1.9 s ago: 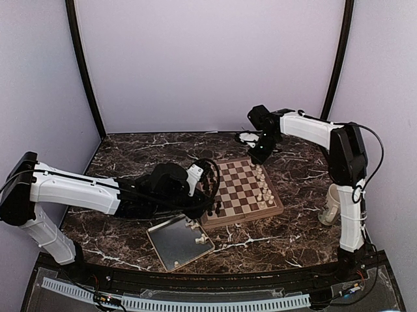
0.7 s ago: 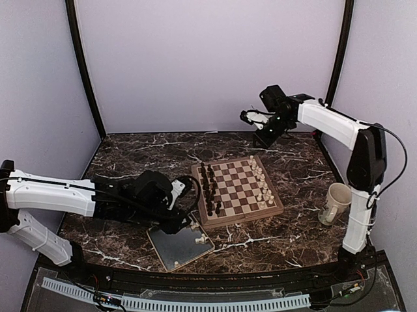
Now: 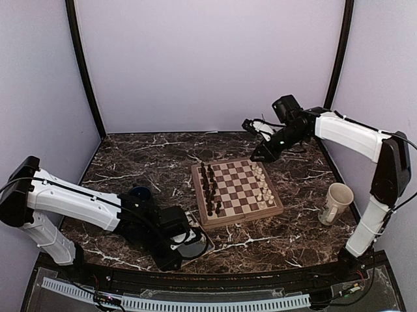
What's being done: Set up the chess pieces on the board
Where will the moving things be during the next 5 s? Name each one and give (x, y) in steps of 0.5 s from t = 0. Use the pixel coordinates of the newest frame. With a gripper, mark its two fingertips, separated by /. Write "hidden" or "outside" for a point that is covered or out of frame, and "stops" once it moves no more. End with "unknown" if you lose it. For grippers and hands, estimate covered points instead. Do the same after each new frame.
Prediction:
robot's left gripper: (173, 259)/(178, 268) (174, 259)/(177, 263) (189, 240)/(191, 243) (237, 200)/(239, 202) (252, 189)/(254, 191) (252, 190)/(254, 192) (252, 190)/(256, 194) (252, 186)/(257, 193) (206, 190)/(212, 197) (194, 229)/(198, 237) (199, 237)/(201, 243)
robot's right gripper: (252, 159)/(255, 155) (251, 159)/(255, 154) (254, 155)/(258, 150) (275, 142)/(280, 137) (280, 142)/(285, 138) stops

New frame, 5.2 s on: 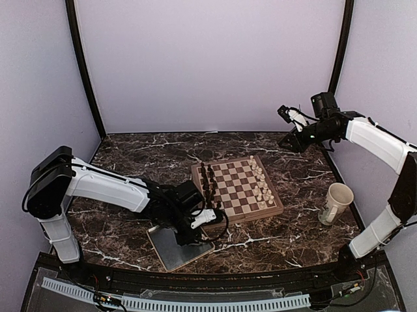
white pawn: hidden hidden (222, 194) (233, 196) (241, 196) (242, 194) (240, 189) (242, 177) hidden hidden hidden
robot's left gripper: (198, 239)/(200, 244) (195, 234)/(195, 237) (201, 219)/(202, 221) (237, 195)/(239, 195) (238, 198)/(239, 196) (237, 197)/(239, 195) (236, 199)/(239, 194) (223, 165)/(227, 168) (236, 165)/(240, 171) (240, 162)/(244, 168) (241, 164)/(244, 168)
robot's right gripper: (279, 145)/(284, 141) (274, 143)/(278, 139) (242, 177)/(243, 174) (268, 166)/(271, 162) (254, 193)/(252, 181) (243, 202)/(240, 190) (239, 199)/(238, 194) (241, 183)/(240, 180) (239, 178)/(238, 174) stops

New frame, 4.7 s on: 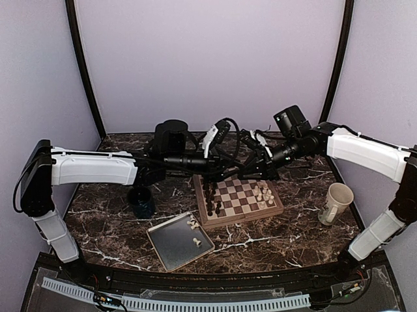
robot's left gripper: (240, 163)/(243, 169) (242, 164)/(245, 168) (235, 174)/(239, 178) (226, 176)/(231, 182) (216, 187)/(222, 194) stops
robot's right gripper: (239, 177)/(239, 174) (241, 179)/(241, 171) (269, 170)/(271, 163) (277, 173)/(279, 168) (266, 194)/(267, 188) (262, 192)/(264, 187) (263, 199)/(265, 193) (263, 201)/(264, 196) (256, 204)/(257, 198) (257, 204)/(258, 198) (259, 204)/(260, 200)

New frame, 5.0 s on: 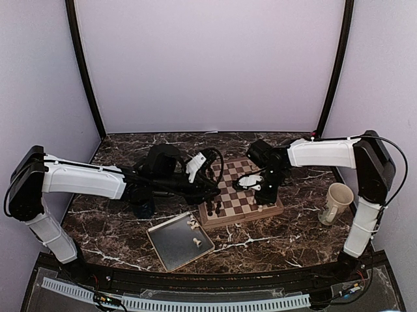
robot's left gripper: (214, 185)/(220, 192) (216, 188)/(222, 195) (207, 186)/(213, 193) (179, 173)/(187, 179) (177, 177)/(186, 182) (178, 177)/(186, 183) (178, 178)/(186, 184) (181, 179)/(189, 185) (182, 180)/(190, 186) stops
robot's right gripper: (259, 204)/(260, 200) (260, 196)/(260, 193) (257, 168)/(257, 165) (255, 172)/(253, 169) (254, 179)/(251, 175) (251, 181)/(247, 175) (249, 177)/(249, 170) (247, 197)/(249, 190) (251, 201)/(252, 196) (253, 198)/(253, 196) (259, 194)/(259, 192)

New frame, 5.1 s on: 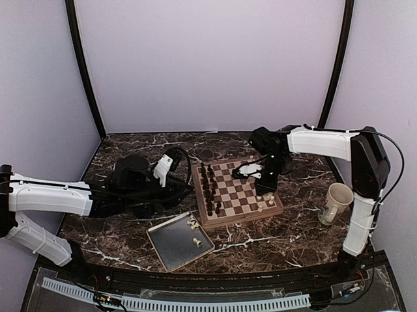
robot's left gripper: (184, 182)/(193, 188) (184, 182)/(192, 188) (184, 182)/(192, 188) (184, 182)/(193, 188) (185, 183)/(193, 189) (184, 204)/(191, 212) (166, 208)/(177, 213) (134, 178)/(147, 178) (134, 181)/(148, 181) (136, 183)/(149, 182) (143, 185)/(156, 185)
robot's right gripper: (259, 195)/(260, 192) (258, 190)/(259, 184) (258, 210)/(259, 208) (258, 209)/(258, 206) (261, 207)/(261, 205) (247, 206)/(248, 202) (234, 202)/(234, 196) (198, 232)/(199, 224) (197, 244)/(198, 235) (198, 245)/(200, 235) (201, 239)/(201, 235)

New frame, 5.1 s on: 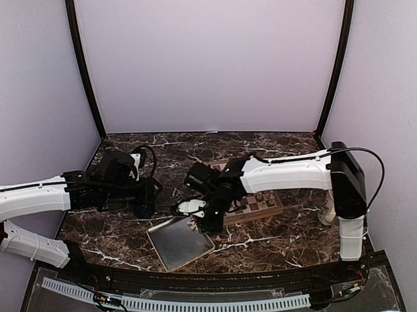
white pawn: hidden (210, 180) hidden hidden hidden hidden (237, 173) hidden hidden hidden hidden
robot's left gripper: (148, 186)/(161, 187) (192, 184)/(201, 184) (211, 179)/(215, 177) (215, 180)/(218, 178) (217, 176)/(218, 174) (220, 177)/(220, 176) (233, 170)/(234, 170) (246, 168)/(248, 169) (247, 173)/(249, 174) stops
robot's right gripper: (202, 231)/(202, 228) (213, 185)/(214, 182) (215, 184)/(216, 181) (218, 178)/(219, 175) (218, 179)/(219, 176) (221, 182)/(221, 178) (237, 179)/(241, 170) (271, 165)/(277, 157) (280, 167)/(286, 159) stops

